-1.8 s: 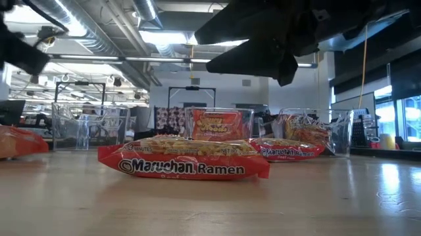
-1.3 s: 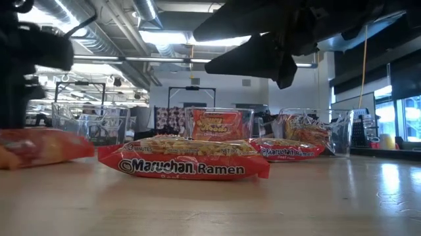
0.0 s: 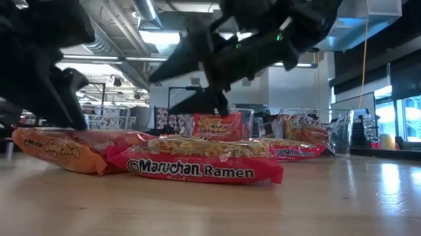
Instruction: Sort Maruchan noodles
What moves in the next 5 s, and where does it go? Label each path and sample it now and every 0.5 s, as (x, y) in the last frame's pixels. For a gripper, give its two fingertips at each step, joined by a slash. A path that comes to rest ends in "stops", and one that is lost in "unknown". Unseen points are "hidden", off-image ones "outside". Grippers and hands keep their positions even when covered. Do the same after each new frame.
orange ramen packet: (84, 150) (93, 151) (101, 148) (106, 147) (109, 151) (116, 148) (123, 145) (128, 132) (148, 89) (204, 72) (222, 113)
red beef ramen packet: (194, 161) (198, 161) (199, 161) (200, 161) (201, 161) (204, 161) (208, 161) stops
robot's left gripper: (80, 128)/(64, 125) (90, 140)/(77, 143) (98, 137)/(85, 140) (102, 104)/(88, 101) (63, 155)/(46, 157) (85, 159)/(74, 164) (87, 157)/(76, 163) (57, 129)/(36, 129) (56, 67)/(31, 56) (89, 47)/(72, 39) (97, 52)/(82, 45)
robot's right gripper: (149, 82)/(169, 111) (128, 112)/(150, 143) (110, 125)/(132, 162) (109, 124)/(130, 160) (109, 125)/(131, 161) (109, 124)/(131, 161) (109, 125)/(128, 157) (115, 134)/(121, 144) (144, 78)/(147, 86) (209, 76)/(210, 77) (223, 113)/(223, 114)

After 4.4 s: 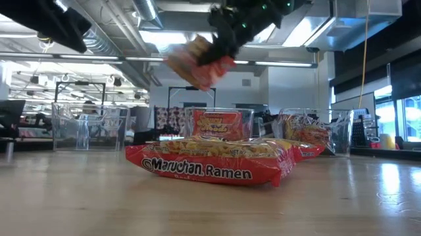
orange ramen packet: (199, 63) (222, 110) (220, 123) (218, 132) stops
red beef ramen packet: (209, 161) (209, 161) (209, 161) (209, 161) (209, 161) (209, 161) (209, 161) (211, 161) (221, 160) (233, 151) (240, 146)
robot's left gripper: (84, 49)/(66, 39) (95, 51)/(80, 44) (101, 54)/(88, 48) (94, 53)/(78, 45) (94, 52)/(78, 44) (103, 45)/(89, 36) (108, 51)/(96, 40) (121, 79)/(111, 63) (178, 131)/(177, 124) (181, 165)/(182, 169) (183, 162)/(185, 168)
robot's right gripper: (197, 65)/(199, 67) (223, 109)/(223, 110) (225, 124)/(225, 124) (225, 127)/(225, 128) (225, 116)/(227, 118) (228, 78)/(231, 88) (232, 77)/(235, 93) (245, 102)/(248, 125) (234, 132)/(242, 158) (226, 141)/(238, 171) (230, 135)/(242, 170)

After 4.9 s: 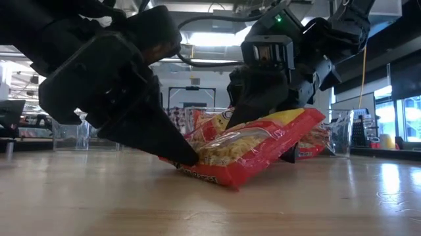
red beef ramen packet: (239, 147) (240, 144) (237, 138) (209, 114) (191, 98) (187, 93) (183, 83) (180, 64) (177, 46) (178, 31) (179, 18)
robot's left gripper: (183, 162)/(185, 168) (189, 156)/(193, 160) (181, 147)/(180, 148) (100, 78)/(81, 68) (140, 48)/(136, 36) (147, 56)/(141, 39) (163, 84)/(157, 65) (162, 100)/(158, 90) (152, 78)/(149, 71) (173, 45)/(172, 37) (180, 35)/(179, 27)
robot's right gripper: (230, 135)/(241, 171) (209, 116)/(223, 155) (212, 129)/(215, 142) (189, 101)/(189, 106) (175, 88)/(175, 90) (172, 83)/(172, 85) (166, 75)/(166, 77) (161, 71)/(163, 75) (247, 58)/(241, 69) (226, 53)/(227, 71) (189, 27)/(196, 45)

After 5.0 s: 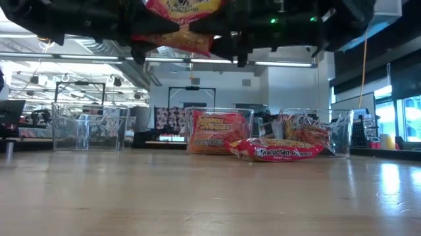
red beef ramen packet: (179, 18) (179, 15) (179, 25) (180, 49) (183, 76) (184, 79) (181, 73) (167, 66) (136, 58) (119, 71) (111, 98)
robot's left gripper: (180, 35)/(179, 27) (181, 30)/(180, 22) (178, 44)/(176, 32) (159, 35)/(157, 20) (183, 61)/(181, 47) (184, 80)/(181, 70) (186, 91)/(182, 82) (172, 86)/(171, 84) (136, 68)/(135, 68) (119, 81)/(118, 81) (111, 110)/(111, 111)
robot's right gripper: (189, 27)/(196, 45) (180, 29)/(183, 36) (180, 38)/(182, 44) (186, 73)/(188, 76) (187, 91)/(189, 93) (189, 95)/(191, 98) (185, 86)/(187, 89) (176, 68)/(182, 77) (173, 66)/(179, 73) (166, 79)/(172, 89) (166, 75)/(169, 85)

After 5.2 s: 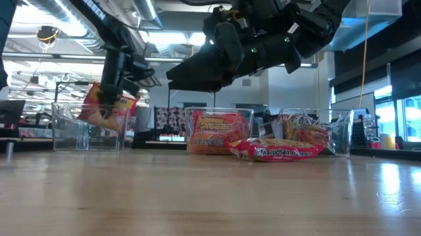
red beef ramen packet: (109, 109) (122, 115) (131, 123) (133, 128) stops
red beef ramen packet: (277, 149) (277, 149) (277, 149) (277, 149) (277, 149) (277, 149) (277, 149) (277, 149) (277, 149) (272, 150) (250, 152)
clear plastic bin: (91, 127) (102, 127) (109, 128) stops
robot's left gripper: (106, 119)/(106, 119) (121, 126)/(121, 126) (132, 129)/(131, 129) (133, 137)/(132, 137) (132, 135)/(130, 137) (136, 122)/(135, 124) (138, 117)/(137, 119) (164, 82)/(164, 80) (177, 54)/(174, 43) (174, 85)/(170, 76) (186, 102)/(182, 94)
robot's right gripper: (166, 76)/(170, 86) (169, 81)/(170, 89) (169, 77)/(169, 87) (169, 73)/(168, 86) (167, 68)/(167, 82) (166, 63)/(166, 78) (167, 63)/(166, 78) (167, 66)/(167, 82) (235, 90)/(235, 101) (275, 137)/(279, 137) (237, 112)/(239, 117)

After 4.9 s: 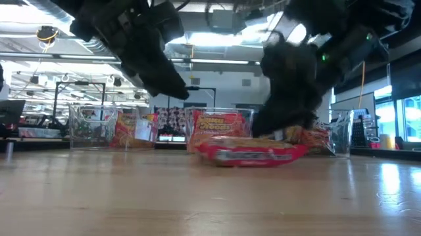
red beef ramen packet: (251, 151) (243, 152) (236, 153) (231, 152) (224, 151) (215, 150) (217, 150) (208, 137) (190, 106) (154, 74) (134, 80)
robot's left gripper: (187, 95)/(183, 86) (206, 92)/(205, 82) (225, 139)/(229, 127) (217, 148)/(222, 136) (208, 164)/(214, 148) (205, 158)/(210, 130) (215, 155)/(219, 138) (220, 144)/(221, 138) (206, 112)/(206, 111) (151, 66)/(151, 66) (130, 85)/(130, 86)
robot's right gripper: (250, 131)/(252, 135) (241, 81)/(242, 88) (245, 129)/(242, 138) (248, 173)/(246, 169) (237, 159)/(236, 157) (239, 175)/(239, 167) (238, 176)/(238, 169) (248, 141)/(245, 141) (295, 103)/(284, 113) (313, 107)/(306, 113) (301, 114)/(297, 117)

